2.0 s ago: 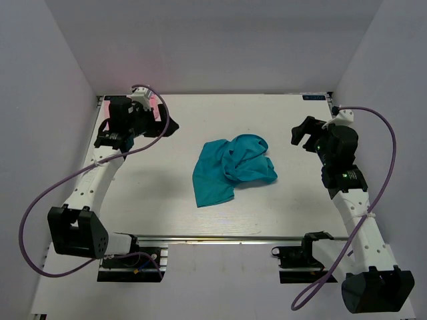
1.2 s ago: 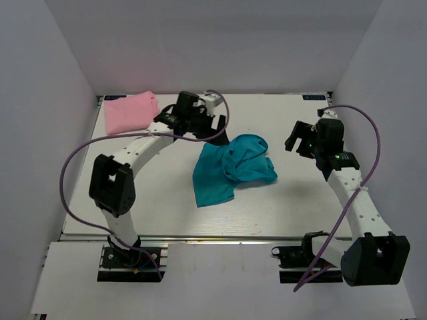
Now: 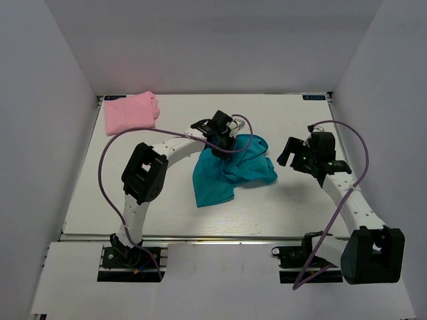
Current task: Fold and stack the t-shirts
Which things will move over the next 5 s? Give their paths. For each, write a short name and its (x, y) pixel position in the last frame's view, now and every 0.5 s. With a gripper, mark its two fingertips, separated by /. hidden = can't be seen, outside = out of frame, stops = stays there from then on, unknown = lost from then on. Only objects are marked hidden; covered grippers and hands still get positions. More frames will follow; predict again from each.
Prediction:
teal t-shirt: (231, 168) (230, 167) (230, 167) (225, 163) (237, 134) (246, 134) (251, 158) (252, 178) (245, 170) stops
robot's left gripper: (231, 161)/(231, 161) (234, 143)/(234, 143) (232, 144)/(232, 144) (229, 124)/(229, 124) (213, 82)/(213, 82) (187, 69)/(187, 69) (200, 56)/(200, 56) (220, 110)/(220, 110) (205, 113)/(223, 117) (204, 117)/(223, 124) (224, 182)/(238, 192)
robot's right gripper: (278, 159)/(297, 165) (274, 171)/(289, 177) (268, 174)/(280, 180) (270, 164)/(270, 164) (305, 99)/(305, 99) (360, 75)/(360, 75) (366, 61)/(366, 61) (290, 110)/(290, 110) (272, 105)/(290, 110) (279, 115)/(298, 120) (259, 138)/(275, 142)

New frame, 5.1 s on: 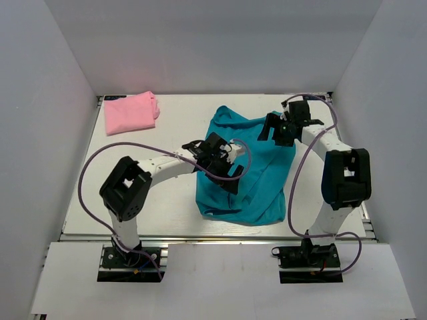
teal t-shirt: (244, 169) (244, 169) (244, 167) (234, 167) (210, 171) (204, 173) (204, 173) (206, 173) (213, 181) (217, 182) (217, 182)
robot's left gripper: (223, 183)/(237, 193) (221, 186)/(231, 193) (226, 189)/(226, 189) (175, 147)/(175, 147) (146, 164)/(146, 164) (143, 169)/(143, 169) (161, 170)/(161, 170) (167, 157)/(167, 157) (182, 146)/(182, 146) (181, 146)/(181, 146) (179, 148)/(179, 148)
robot's right gripper: (259, 139)/(275, 143) (261, 153)/(278, 158) (263, 153)/(280, 158) (264, 155)/(281, 160) (266, 155)/(284, 160) (253, 141)/(270, 140) (236, 140)/(252, 138) (241, 151)/(258, 150) (257, 191)/(276, 193) (241, 137)/(260, 137) (233, 130)/(248, 130)

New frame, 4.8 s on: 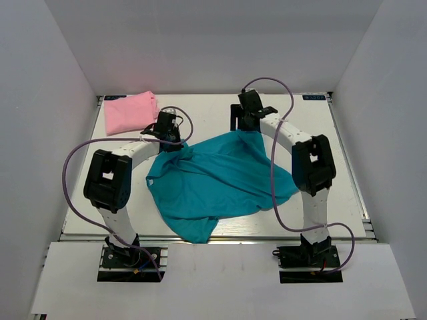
teal t-shirt: (217, 182) (217, 181) (217, 180) (218, 140) (227, 116) (239, 148) (231, 183) (227, 195) stops
robot's left gripper: (180, 148)/(180, 148) (179, 148)/(179, 148) (170, 137)/(170, 137) (142, 115)/(142, 115) (110, 90)/(110, 90) (109, 89)/(109, 89) (173, 143)/(173, 143) (178, 133)/(178, 133) (178, 135)/(178, 135) (178, 143)/(178, 143) (178, 143)/(178, 143)
robot's right gripper: (234, 128)/(250, 128) (235, 131)/(245, 131) (253, 124)/(253, 124) (306, 90)/(306, 90) (333, 73)/(333, 73) (358, 87)/(358, 87) (278, 138)/(278, 138) (265, 126)/(282, 129) (266, 146)/(284, 150) (268, 150)/(284, 153) (266, 152)/(279, 155)

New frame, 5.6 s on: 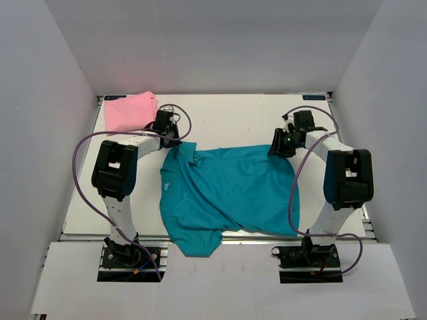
teal t-shirt: (227, 193) (227, 193) (224, 157) (223, 159) (224, 171) (224, 182) (224, 183) (224, 179) (224, 177) (225, 169) (227, 151)
robot's left gripper: (178, 143)/(178, 143) (177, 140)/(177, 140) (154, 104)/(154, 104) (121, 97)/(121, 97) (90, 99)/(90, 99) (152, 109)/(152, 109) (164, 118)/(181, 116) (153, 118)/(172, 115) (173, 157)/(190, 156) (178, 151)/(195, 149) (183, 126)/(200, 127)
robot's right gripper: (268, 155)/(275, 156) (275, 152)/(275, 152) (301, 117)/(301, 117) (334, 88)/(334, 88) (354, 100)/(354, 100) (300, 120)/(300, 120) (274, 112)/(290, 116) (278, 121)/(296, 125) (270, 154)/(287, 158) (268, 147)/(284, 152) (271, 123)/(288, 127)

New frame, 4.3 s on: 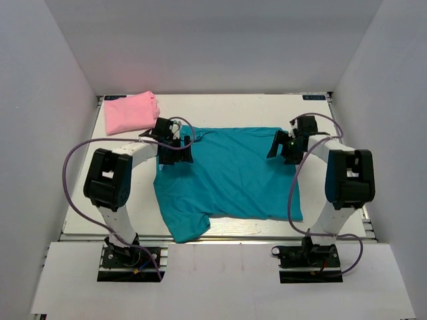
teal t-shirt: (224, 177) (226, 160) (228, 144) stops
robot's left gripper: (174, 163)/(192, 161) (182, 131)/(199, 131) (175, 134)/(193, 135) (169, 180)/(188, 179) (175, 198)/(189, 198) (183, 198)/(183, 198) (182, 195)/(182, 195) (176, 189)/(176, 189) stops
robot's right gripper: (268, 157)/(284, 162) (269, 130)/(285, 136) (281, 126)/(299, 131) (283, 178)/(302, 186) (282, 183)/(300, 191) (286, 180)/(293, 183) (292, 165)/(292, 165) (296, 160)/(296, 160) (289, 152)/(299, 156) (290, 151)/(300, 155) (287, 158)/(295, 161)

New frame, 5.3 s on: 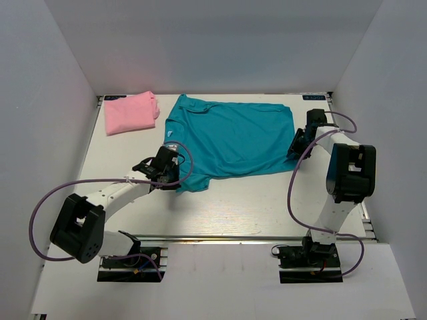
teal t-shirt: (228, 141) (228, 141) (234, 130) (244, 132) (245, 138) (243, 153) (240, 150) (242, 130) stops
robot's left gripper: (178, 186)/(178, 186) (178, 183)/(178, 183) (165, 141)/(165, 141) (129, 87)/(129, 87) (114, 75)/(114, 75) (165, 69)/(165, 69) (182, 88)/(182, 88) (188, 86)/(188, 86) (187, 118)/(187, 118) (177, 125)/(193, 125) (174, 115)/(193, 115)
robot's right gripper: (288, 155)/(293, 158) (291, 154)/(291, 154) (318, 141)/(318, 141) (365, 87)/(365, 87) (383, 90)/(383, 90) (330, 102)/(330, 102) (303, 102)/(303, 102) (300, 99)/(300, 99) (305, 104)/(305, 104) (295, 118)/(308, 123) (305, 113)/(322, 121)

